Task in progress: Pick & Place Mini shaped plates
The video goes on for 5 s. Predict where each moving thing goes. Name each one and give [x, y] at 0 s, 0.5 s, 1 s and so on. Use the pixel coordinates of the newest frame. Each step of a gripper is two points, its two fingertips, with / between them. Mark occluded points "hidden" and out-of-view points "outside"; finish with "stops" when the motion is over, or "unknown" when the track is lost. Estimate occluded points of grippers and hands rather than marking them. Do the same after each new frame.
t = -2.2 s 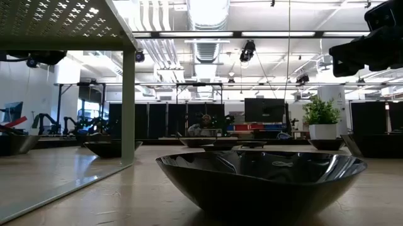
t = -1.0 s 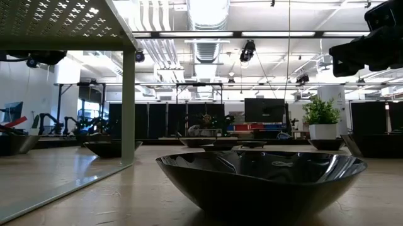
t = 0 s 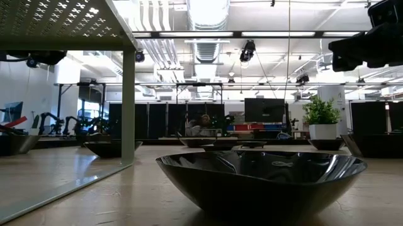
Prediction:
robot's right gripper: [330, 47]/[330, 47] [330, 31]/[330, 31] outside outside outside [284, 50]/[284, 50] [279, 42]/[279, 42] [291, 47]/[291, 48] [312, 63]/[309, 68] [349, 92]/[336, 96] [350, 103]/[336, 109]

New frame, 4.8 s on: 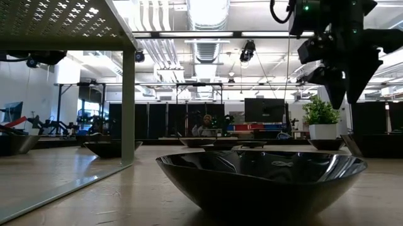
black rectangular mini dish: [378, 145] [378, 145] [378, 145] [377, 145] [373, 143] [349, 123] [298, 70] [265, 40] [246, 26] [228, 13] [215, 19]
robot's left gripper: [63, 25]/[63, 25] [64, 25]/[64, 25] [64, 25]/[64, 25] [64, 25]/[64, 25] [64, 25]/[64, 25] [64, 25]/[64, 25] [64, 25]/[64, 25] [62, 12]/[62, 12] outside outside outside
robot's right gripper: [352, 102]/[337, 108] [354, 116]/[339, 120] [362, 133]/[347, 135] [367, 143]/[352, 144] [358, 144]/[358, 144] [323, 110]/[323, 110] [285, 56]/[285, 56] [260, 35]/[260, 35] [251, 28]/[251, 28] [230, 9]/[230, 9] [225, 20]/[225, 20]

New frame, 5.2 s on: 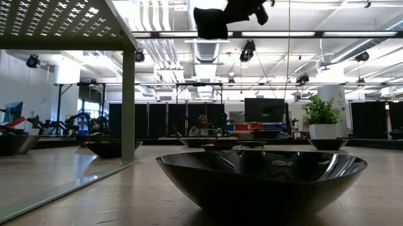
black rectangular mini dish: [211, 23] [204, 24] [202, 21] [199, 17] [198, 16] [197, 16] [197, 16] [196, 14] [194, 10] [174, 7] [144, 4]
robot's left gripper: outside outside outside outside [180, 1]/[185, 0] [181, 3]/[184, 3] [182, 2]/[182, 2] [183, 2]/[183, 2] outside outside outside
robot's right gripper: [220, 23]/[220, 23] [213, 24]/[213, 24] [210, 22]/[211, 22] [207, 16]/[207, 16] [207, 15]/[207, 15] [207, 15]/[207, 15] [207, 15]/[208, 15] [201, 9]/[207, 13] outside outside outside

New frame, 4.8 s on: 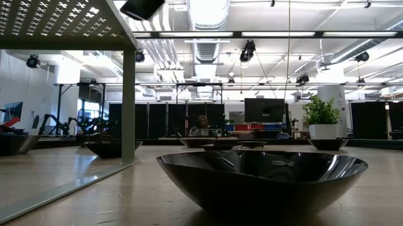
robot's right gripper: outside outside outside outside outside outside outside outside outside [248, 7]/[248, 16] [233, 56]/[236, 61]

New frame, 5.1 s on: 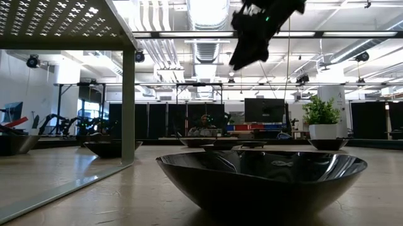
black curved mini plate: [198, 143] [198, 143] [198, 143] [198, 143] [198, 143] [198, 143] [198, 142] [200, 136] [197, 108] [182, 56] [170, 30]
robot's right gripper: [230, 66]/[234, 71] [220, 99]/[225, 101] [217, 110]/[222, 113] [212, 127]/[217, 130] [211, 136]/[216, 139] [211, 137]/[215, 141] [212, 138]/[214, 140] [212, 139]/[212, 139] [207, 101]/[207, 101] [201, 53]/[201, 53] [190, 33]/[190, 33]

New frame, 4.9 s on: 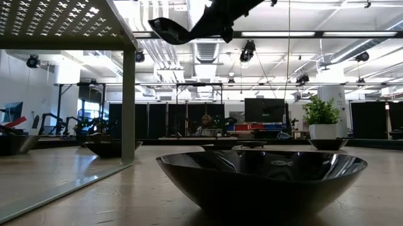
black curved mini plate: [170, 31] [167, 29] [166, 28] [166, 27] [165, 27] [166, 28] [162, 19] [122, 1] hidden hidden hidden
robot's left gripper: outside [149, 2]/[151, 2] [153, 8]/[155, 8] [154, 12]/[156, 12] [154, 12]/[154, 12] [154, 12]/[154, 12] [159, 4]/[159, 4] outside outside outside outside
robot's right gripper: [191, 35]/[191, 35] [189, 33]/[189, 33] [187, 31]/[187, 31] [187, 31]/[187, 31] [187, 31]/[187, 31] [187, 28]/[188, 31] outside outside outside stops

